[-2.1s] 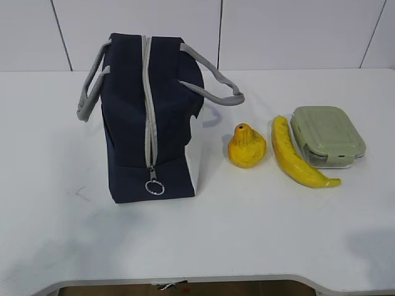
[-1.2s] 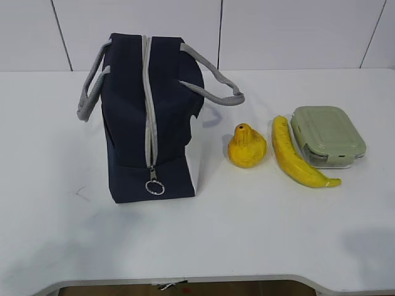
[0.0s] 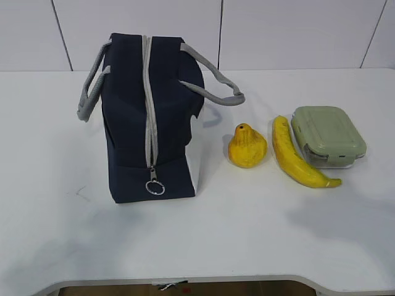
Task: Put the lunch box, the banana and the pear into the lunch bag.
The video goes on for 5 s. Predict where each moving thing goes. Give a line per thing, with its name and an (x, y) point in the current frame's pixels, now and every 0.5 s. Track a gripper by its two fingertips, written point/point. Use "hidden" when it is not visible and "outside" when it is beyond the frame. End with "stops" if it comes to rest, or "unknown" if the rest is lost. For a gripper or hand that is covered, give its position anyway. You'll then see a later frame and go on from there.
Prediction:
robot's right gripper: outside (384, 158)/outside (346, 120)/(365, 122) (378, 86)/(392, 96) (391, 123)/outside (377, 115)/outside (366, 99)/(384, 110) (357, 116)/(374, 127) (355, 114)/(373, 126) (352, 122)/(369, 131) (351, 120)/(368, 129)

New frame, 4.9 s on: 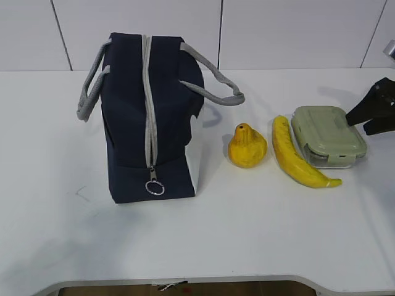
robot's right gripper: (352, 121)/(368, 130) (350, 120)/(367, 129) (344, 125)/(360, 135) (340, 127)/(356, 138) (339, 124)/(354, 135) (339, 124)/(354, 135) (335, 126)/(349, 137) (336, 125)/(346, 134) stops

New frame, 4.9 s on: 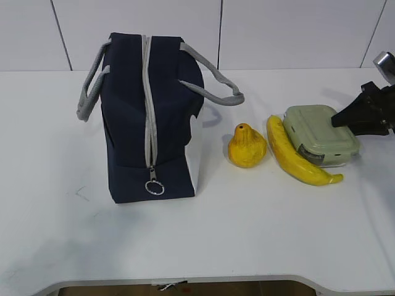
green-lidded glass lunch box: (321, 135) (321, 133) (322, 121) (324, 108) (310, 86) (278, 65) (258, 52) (252, 45) (232, 41) (196, 38) (186, 36)
robot's left gripper: outside outside outside outside outside outside outside outside outside outside (64, 65)/(76, 56)
robot's right gripper: (337, 124)/(346, 132) (337, 122)/(346, 131) (344, 111)/(354, 121) (345, 100)/(355, 111) (330, 69)/(341, 80) (293, 42)/(303, 56) (275, 34)/(284, 50) (274, 29)/(282, 45) (250, 27)/(259, 44) (212, 21)/(221, 40) (206, 19)/(215, 39)

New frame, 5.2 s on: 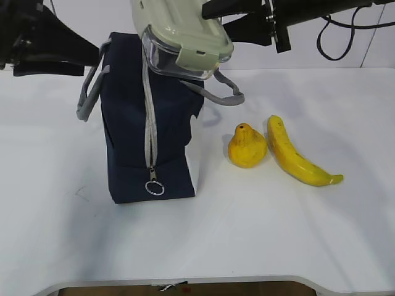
green-lidded glass lunch box: (181, 35) (180, 30) (180, 27) (178, 25) (178, 23) (179, 34) (182, 52) (183, 70) (170, 84) (157, 99) hidden
navy lunch bag with grey handles: (152, 117) (152, 115) (152, 114) (152, 114) (151, 114) (152, 114) (153, 113) (154, 112) (147, 113) (140, 114) (137, 116)
robot's left gripper: (87, 67)/(99, 58) (109, 70)/(121, 62) (95, 48)/(111, 42) (106, 69)/(122, 61) (113, 69)/(128, 60) (123, 65)/(124, 64) (124, 56)/(124, 56) (122, 44)/(122, 43) (141, 42)/(141, 41) (141, 43)/(142, 42) (146, 60)/(147, 59)
robot's right gripper: (204, 14)/(213, 34) (203, 8)/(212, 29) (203, 5)/(211, 26) (202, 1)/(210, 22) (202, 1)/(210, 22) (197, 1)/(206, 22) (193, 22)/(202, 40) (204, 59)/(215, 71) (180, 72)/(193, 82) (160, 78)/(173, 90) (159, 100)/(170, 111)

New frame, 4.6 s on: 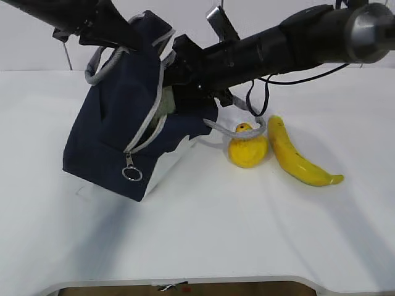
navy lunch bag with grey handles: (139, 114) (137, 117) (135, 117) (132, 116) (130, 116) (127, 116) (124, 116) (122, 115) stops
robot's left gripper: (142, 45)/(142, 45) (147, 61)/(147, 61) (147, 61)/(148, 61) (144, 61)/(144, 61) (131, 66)/(132, 66) (123, 68)/(124, 68) (105, 69)/(105, 69) (105, 70)/(105, 70) (104, 72)/(104, 71) stops
robot's right gripper: (158, 82)/(170, 94) (159, 104)/(171, 115) (158, 105)/(171, 118) (158, 105)/(170, 117) (155, 75)/(168, 88) (182, 68)/(198, 74) (247, 71)/(266, 68) (261, 96)/(280, 93) (266, 112)/(290, 106) (266, 129)/(289, 123) (272, 138)/(296, 133)

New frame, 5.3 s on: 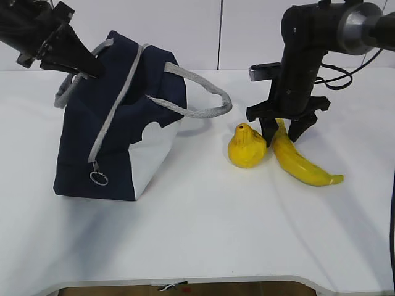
yellow banana: (294, 158) (294, 158) (290, 142) (263, 66) (177, 58) (156, 89) (147, 80) (141, 73) (139, 68) (138, 71) (140, 77)
navy lunch bag with grey handles: (120, 117) (120, 117) (120, 116) (122, 115) (131, 112) (133, 111) (134, 110) stops
robot's left gripper: (103, 74)/(103, 74) (103, 75)/(103, 74) (102, 75)/(103, 75) (106, 71)/(106, 70) (118, 50)/(118, 50) (119, 46)/(120, 46) (121, 43)/(121, 43) (120, 44)/(120, 44) (119, 42)/(119, 42) (119, 42)/(119, 42) (117, 48)/(117, 48)
robot's right gripper: (267, 143)/(291, 139) (267, 146)/(288, 143) (273, 131)/(287, 129) (236, 41)/(250, 46) (162, 21)/(173, 34) (148, 60)/(156, 73) (139, 45)/(144, 60) (137, 26)/(140, 43) (137, 21)/(139, 38) (138, 19)/(140, 36) (141, 38)/(145, 54)

